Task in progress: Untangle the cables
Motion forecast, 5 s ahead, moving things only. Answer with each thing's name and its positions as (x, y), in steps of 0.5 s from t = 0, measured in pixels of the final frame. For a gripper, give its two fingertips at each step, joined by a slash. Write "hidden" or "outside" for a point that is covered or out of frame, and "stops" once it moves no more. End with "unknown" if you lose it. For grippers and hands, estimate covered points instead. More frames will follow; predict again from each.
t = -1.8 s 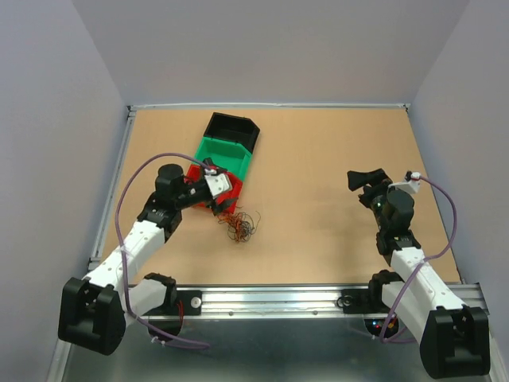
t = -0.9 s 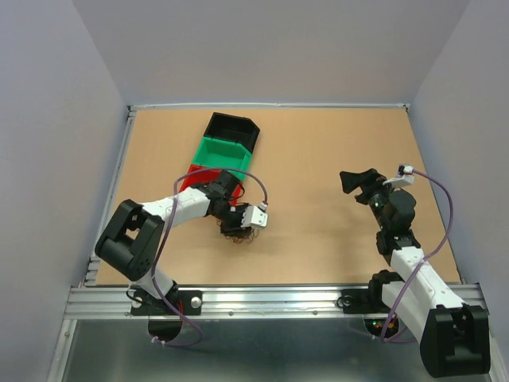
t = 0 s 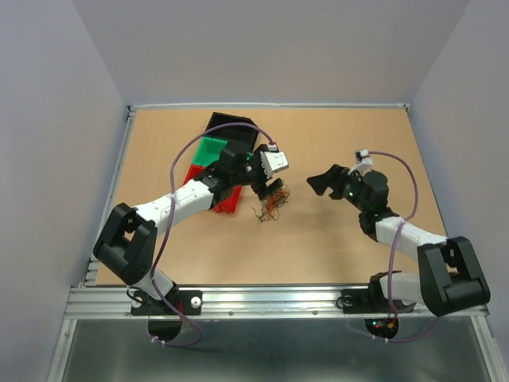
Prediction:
orange cable: (272, 205) (271, 203) (271, 203) (272, 203) (272, 203) (281, 192) (293, 172) (287, 165) (268, 155) stops
orange cable: (273, 205) (272, 205) (272, 205) (272, 205) (272, 205) (282, 194) (299, 175) (302, 172) (289, 166) (295, 175) (296, 183)
black cable: (273, 203) (272, 202) (271, 203) (270, 204) (270, 205) (280, 193) (299, 175) (309, 172) (312, 167) (327, 174) (327, 184)
robot's left gripper: (273, 165)/(282, 187) (259, 159)/(271, 178) (265, 175)/(273, 192) (270, 185)/(275, 203) (273, 193)/(273, 193) (272, 185)/(272, 185) (260, 167)/(260, 167) (202, 133)/(202, 133) (197, 128)/(197, 128) (157, 118)/(157, 118) (213, 126)/(213, 126)
robot's right gripper: (307, 179)/(323, 180) (278, 186)/(291, 184) (283, 188)/(283, 188) (279, 189)/(292, 186) (281, 197)/(281, 197) (294, 188)/(294, 188) (309, 173)/(309, 173) (348, 163)/(348, 163) (358, 166)/(358, 166) (393, 176)/(393, 176) (332, 172)/(356, 175)

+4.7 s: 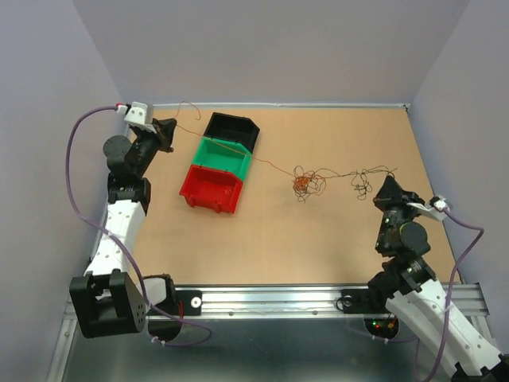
orange cable: (268, 163) (264, 153) (259, 142) (254, 131) (257, 116) (251, 109) (239, 106) (234, 106) (231, 107) (229, 113) (228, 129)
orange cable: (302, 184) (291, 183) (280, 181) (269, 180) (295, 175) (318, 172) (333, 172) (349, 179) (363, 186) (369, 188) (364, 191)
black cable: (337, 181) (321, 187) (304, 193) (288, 200) (302, 198) (324, 200) (336, 205) (345, 208) (351, 210) (353, 210) (348, 209)
robot's left gripper: (176, 120)/(176, 120) (230, 126)/(230, 126) (245, 109)/(245, 109) (228, 25)/(228, 25) (188, 9)/(188, 9) (141, 1)/(141, 1) outside outside outside (37, 6)/(37, 6) (35, 11)/(35, 11)
robot's right gripper: (387, 174)/(387, 174) (296, 180)/(316, 170) (253, 169)/(264, 151) (253, 175)/(256, 172) (280, 182)/(281, 182) (314, 173)/(316, 173) (329, 175)/(332, 177) (353, 180)/(355, 182) (368, 187)/(368, 187) (383, 195)/(383, 195) (386, 192)/(386, 202)

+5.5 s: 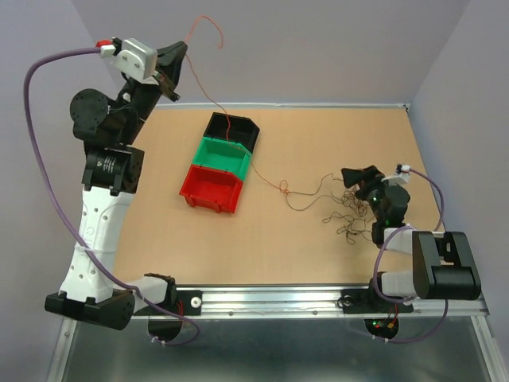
orange cable: (231, 142) (236, 144) (241, 145) (247, 146) (258, 147) (266, 151) (253, 143) (246, 146) (250, 152) (252, 168) (252, 179)
orange cable: (355, 193) (334, 186) (313, 179) (313, 186) (310, 191) (309, 191) stops
robot's left gripper: (183, 42)/(183, 42) (205, 49)/(205, 49) (202, 53)/(202, 53) (215, 71)/(215, 71) (219, 83)/(219, 83) (244, 121)/(244, 121) (196, 85)/(196, 85) (200, 86)/(200, 86) (212, 117)/(212, 117) (216, 158)/(216, 158) (212, 173)/(213, 175)
robot's right gripper: (342, 168)/(355, 177) (278, 160)/(289, 148) (279, 153)/(299, 151) (306, 158)/(332, 160) (304, 166)/(330, 166) (291, 156)/(316, 152) (260, 159)/(278, 150) (257, 147)/(257, 147) (264, 151)/(264, 151) (264, 164)/(264, 164) (256, 175)/(256, 175)

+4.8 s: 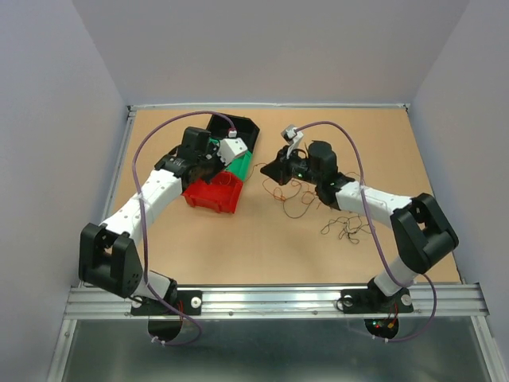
orange cable: (253, 177) (251, 181) (247, 183) (247, 188) (246, 187) (246, 184) (239, 168) (227, 162) (213, 159) (191, 168) (188, 175)
orange cable: (305, 192) (305, 192) (302, 192) (302, 192) (302, 192) (301, 191) (297, 192) (302, 192) (308, 192) (315, 193) (318, 193)
black cable: (335, 207) (335, 205) (335, 205) (335, 205) (335, 205) (335, 205) (331, 205) (334, 203) (338, 202) (347, 205) (351, 207)
robot's left gripper: (216, 170)/(216, 170) (204, 166)/(212, 178) (218, 156)/(227, 175) (243, 171)/(247, 187) (248, 176)/(248, 176) (247, 174)/(247, 174) (225, 152)/(225, 152) (188, 136)/(188, 136) (176, 134)/(176, 134) (165, 135)/(165, 135) (165, 137)/(165, 137)
robot's right gripper: (259, 171)/(259, 171) (254, 176)/(254, 176) (248, 183)/(248, 183) (245, 184)/(245, 184) (245, 184)/(245, 184) (242, 188)/(247, 183) (247, 190)/(252, 186) (279, 196)/(283, 194) (317, 180)/(317, 180) (363, 182)/(363, 182) (372, 188)/(372, 188)

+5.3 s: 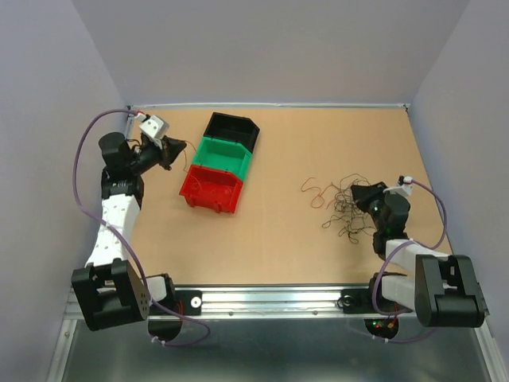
orange cable: (196, 177) (209, 183) (215, 186) (214, 187) stops
robot's left gripper: (186, 143)/(186, 143) (204, 162)/(204, 162) (209, 180)/(209, 180) (204, 177)/(206, 182) (199, 157)/(206, 173) (205, 146)/(218, 163) (184, 147)/(202, 158) (191, 149)/(207, 160) (193, 150)/(208, 161) (191, 151)/(206, 162) (194, 157)/(205, 164)
robot's right gripper: (351, 184)/(352, 185) (331, 177)/(335, 178) (324, 177)/(328, 177) (322, 178)/(326, 179) (314, 179)/(324, 180) (286, 177)/(297, 173) (242, 175)/(252, 168) (229, 176)/(234, 171) (227, 177)/(227, 177) (213, 189)/(213, 189) (210, 194)/(210, 194)

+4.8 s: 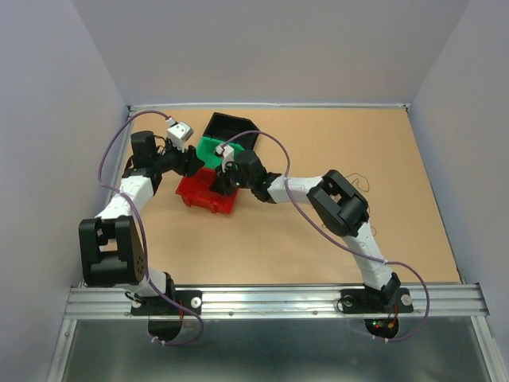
orange cable: (210, 189) (214, 191) (216, 192) (218, 193) (219, 193) stops
red bin: (208, 190) (212, 193) (214, 194) (215, 194) (217, 195) (221, 195) stops
robot's left gripper: (194, 155)/(205, 163) (194, 157)/(205, 165) (199, 159)/(211, 168) (212, 167)/(215, 171) (214, 171)/(214, 171) (211, 174)/(211, 174) (211, 176)/(211, 176) (214, 179)/(214, 179) (214, 179)/(214, 179) (208, 173)/(214, 182) (188, 163)/(197, 174)
robot's right gripper: (209, 190)/(209, 190) (212, 195)/(212, 195) (213, 197)/(213, 197) (213, 197)/(213, 197) (216, 200)/(218, 198) (218, 197)/(225, 189) (222, 192)/(233, 180) (217, 180)/(225, 172) (215, 181)/(220, 175) (216, 179)/(216, 179) (218, 196)/(218, 196)

